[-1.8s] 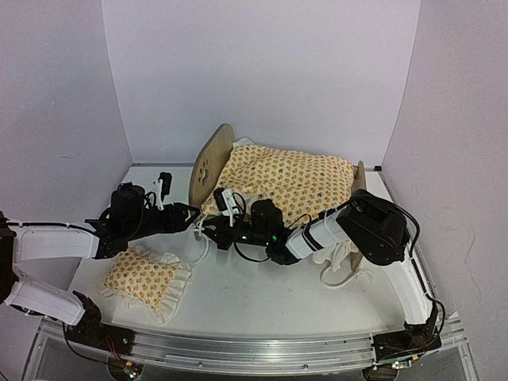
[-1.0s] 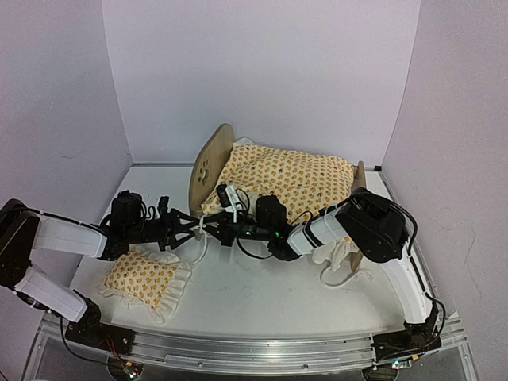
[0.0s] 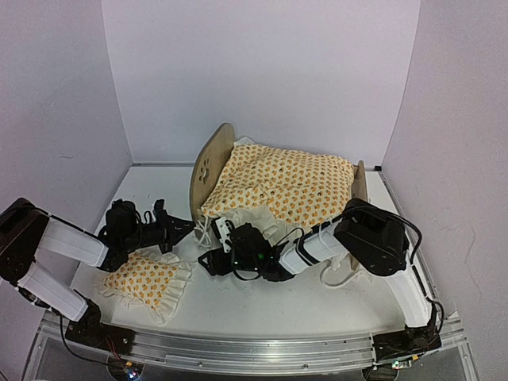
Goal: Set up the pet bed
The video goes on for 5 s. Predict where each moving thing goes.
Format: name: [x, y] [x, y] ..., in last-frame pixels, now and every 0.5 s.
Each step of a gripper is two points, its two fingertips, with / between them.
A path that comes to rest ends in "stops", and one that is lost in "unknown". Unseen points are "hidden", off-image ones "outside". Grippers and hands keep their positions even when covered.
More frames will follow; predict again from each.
robot's left gripper: [194, 225]/[194, 225] [189, 219]/[189, 219] [188, 217]/[188, 217] [168, 175]/[168, 175] [142, 154]/[142, 154] [128, 163]/[139, 160] [146, 169]/[166, 163] [270, 250]/[278, 261] [273, 237]/[282, 249] [264, 231]/[275, 243] [281, 241]/[292, 261]
robot's right gripper: [201, 259]/[217, 253] [202, 247]/[214, 244] [194, 245]/[203, 241] [215, 250]/[215, 249] [221, 243]/[221, 243] [213, 254]/[227, 244] [326, 215]/[344, 211] [328, 279]/[344, 277] [309, 283]/[324, 279] [323, 288]/[323, 288] [322, 234]/[322, 234]

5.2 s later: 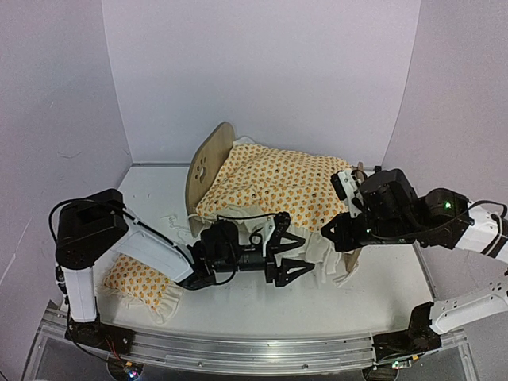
robot's left gripper: [304, 242]/[313, 265] [327, 242]/[331, 261] [335, 249]/[335, 250] [329, 229]/[329, 230] [327, 227]/[328, 230] [305, 232]/[311, 246] [316, 235]/[323, 247] [320, 256]/[325, 261] [325, 246]/[326, 246] [358, 207]/[359, 207] [358, 216]/[358, 216]
robot's right gripper: [323, 231]/[323, 231] [324, 229]/[324, 229] [321, 232]/[335, 228] [325, 264]/[338, 259] [325, 238]/[325, 238] [353, 205]/[353, 205] [351, 217]/[351, 217] [352, 216]/[352, 216] [357, 220]/[370, 219] [365, 222]/[384, 223] [360, 221]/[380, 223]

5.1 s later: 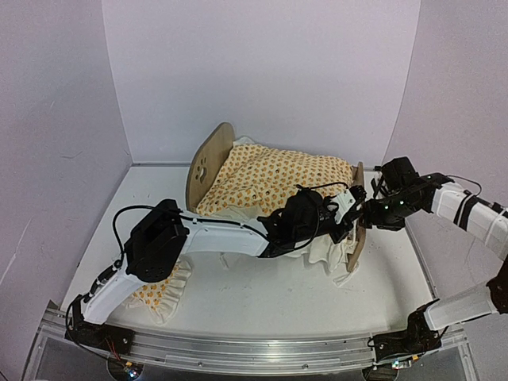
wooden pet bed frame: [275, 194] [275, 194] [278, 196] [273, 190] [270, 185] [269, 184] [268, 183] [266, 189] [263, 190] stops
orange-patterned ruffled mattress with ties: [279, 197] [280, 197] [284, 200] [279, 194] [277, 189] [276, 187] [276, 187] [272, 190] [268, 193] stops
robot's left gripper: [360, 213]/[360, 213] [349, 212]/[357, 225] [310, 196]/[327, 220] [307, 279]/[309, 290] [318, 266]/[326, 289] [329, 255]/[337, 274] [330, 267]/[331, 268] [333, 275]/[333, 276] [325, 273]/[325, 273] stops
robot's right gripper: [360, 223]/[377, 225] [353, 234]/[363, 236] [366, 242]/[370, 243] [358, 224]/[362, 226] [353, 219]/[358, 221] [351, 219]/[356, 221] [351, 217]/[356, 219] [345, 229]/[350, 231] [349, 229]/[371, 232] [341, 256]/[357, 264] [321, 261]/[330, 276]

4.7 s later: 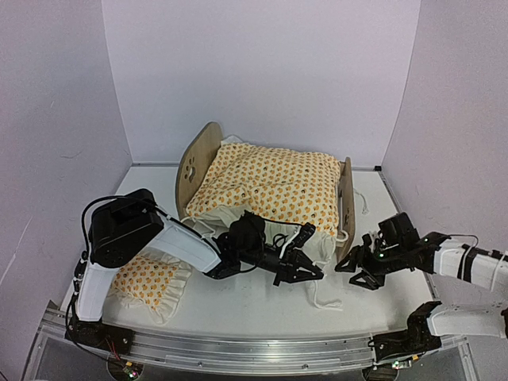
robot's left gripper: [322, 275]/[322, 275] [323, 275]/[322, 276] [322, 266]/[322, 267] [316, 253]/[316, 254] [318, 255]/[319, 255] [288, 269]/[291, 282] [310, 263]/[313, 276] [317, 269]/[317, 270] [312, 282]/[312, 282] [310, 281]/[311, 282] [308, 279]/[309, 279]
robot's right gripper: [336, 268]/[350, 280] [316, 261]/[323, 276] [327, 260]/[342, 268] [313, 273]/[325, 271] [305, 263]/[308, 262] [311, 266]/[311, 266] [310, 261]/[310, 261] [311, 262]/[311, 262] [325, 243]/[329, 243] [319, 278]/[332, 278] [316, 285]/[317, 285]

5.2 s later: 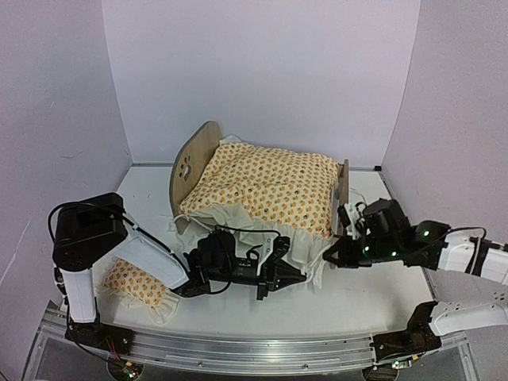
wooden pet bed frame: [258, 191] [249, 199] [245, 199] [239, 197] stops
orange-patterned ruffled mattress with ties: [264, 195] [254, 203] [251, 203] [244, 200] stops
robot's left gripper: [306, 278]/[306, 278] [303, 287]/[303, 287] [299, 294]/[299, 294] [285, 290]/[285, 291] [285, 284]/[285, 285] [282, 271]/[282, 271] [281, 265]/[281, 265] [281, 265]/[281, 266] [283, 268]/[283, 269] [282, 265]/[282, 267] [269, 290]/[275, 304]
robot's right gripper: [325, 256]/[325, 256] [346, 211]/[346, 211] [335, 234]/[336, 233] [329, 227]/[329, 227] [326, 220]/[326, 220] [311, 254]/[311, 255] [297, 299]/[299, 300] [295, 277]/[307, 270] [286, 273]/[292, 261] [279, 275]/[279, 275] [292, 269]/[292, 268]

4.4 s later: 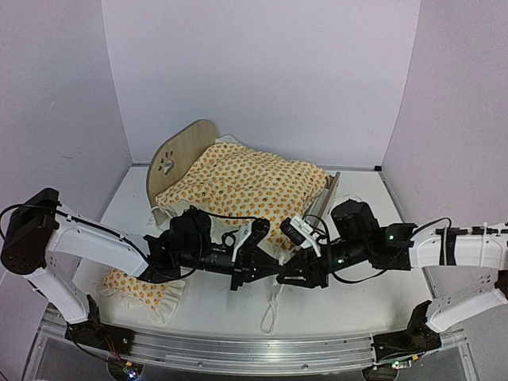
robot's left gripper: [283, 268]/[283, 269] [261, 277]/[266, 290] [277, 296]/[289, 310] [265, 301]/[276, 315] [270, 308]/[270, 308] [264, 284]/[264, 284] [268, 265]/[268, 265] [268, 266]/[269, 266] [268, 262]/[268, 263] [265, 260]/[266, 260] [263, 266]/[263, 266]
robot's right gripper: [278, 279]/[280, 273] [291, 270]/[291, 270] [298, 275]/[298, 274] [301, 261]/[301, 261] [300, 264]/[300, 263] [295, 299]/[295, 299] [289, 301]/[296, 292] [287, 258]/[291, 257] [282, 257]/[286, 256] [282, 253]/[287, 252] [278, 263]/[285, 260]

